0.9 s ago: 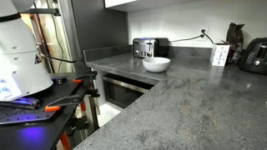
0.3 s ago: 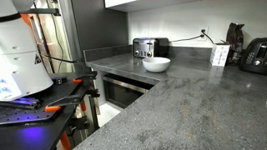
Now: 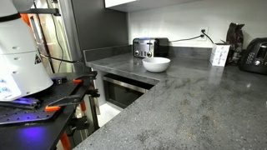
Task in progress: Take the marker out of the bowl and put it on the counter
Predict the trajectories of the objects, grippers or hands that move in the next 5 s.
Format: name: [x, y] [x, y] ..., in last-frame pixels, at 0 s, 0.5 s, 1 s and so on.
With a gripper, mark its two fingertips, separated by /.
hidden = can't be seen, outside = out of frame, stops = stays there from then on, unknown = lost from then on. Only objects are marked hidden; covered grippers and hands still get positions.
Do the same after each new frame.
gripper: outside outside outside [117, 9]/[116, 12] [139, 25]/[142, 24] [142, 36]/[149, 34] [144, 45]/[154, 43] [144, 49]/[155, 47] [146, 50]/[158, 48] [147, 55]/[161, 53] [142, 56]/[156, 55]

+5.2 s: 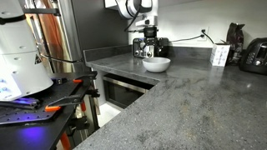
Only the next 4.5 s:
black and grey marker: hidden hidden hidden hidden hidden [154, 51] [165, 49] [171, 61] [169, 77] [166, 92]
gripper: [144, 56]/[158, 56] [146, 63]/[159, 63] [150, 67]/[161, 67] [158, 68]/[161, 68] [156, 64]/[157, 64] [154, 50]/[156, 50] [165, 50]/[167, 50] [170, 64]/[173, 63] [169, 73]/[174, 73] [159, 80]/[177, 77]

